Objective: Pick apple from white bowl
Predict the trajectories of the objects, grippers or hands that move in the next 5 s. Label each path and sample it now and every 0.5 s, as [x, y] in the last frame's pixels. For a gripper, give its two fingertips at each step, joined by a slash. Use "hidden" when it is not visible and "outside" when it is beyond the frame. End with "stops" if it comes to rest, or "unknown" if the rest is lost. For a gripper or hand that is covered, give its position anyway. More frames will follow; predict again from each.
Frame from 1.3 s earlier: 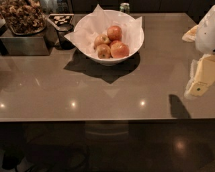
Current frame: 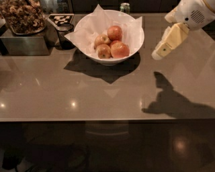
robot gripper with yellow fingers: [155, 57]/[166, 18] [150, 58]/[161, 20] [139, 60]/[148, 26] [138, 57]/[144, 33] [136, 58]/[143, 33] [129, 54]/[136, 30] [122, 51]/[130, 29] [117, 49]/[126, 28] [113, 52]/[122, 31] [113, 55]/[122, 34] [113, 58]/[122, 38]

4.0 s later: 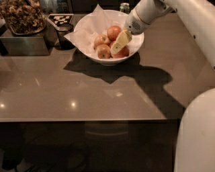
red-yellow apple: [120, 50] [120, 50] [120, 51] [119, 49] [117, 45] [115, 40] [117, 36] [121, 31] [125, 26] [130, 25] [135, 25]
robot gripper with yellow fingers: [113, 52]/[122, 31] [113, 55]/[122, 34] [113, 58]/[122, 38] [113, 58]/[121, 39] [110, 54]/[118, 35] [108, 49]/[115, 31] [109, 45]/[117, 26] [113, 40]/[121, 21] [117, 36]/[124, 16] [122, 36]/[129, 15] [127, 36]/[134, 14]

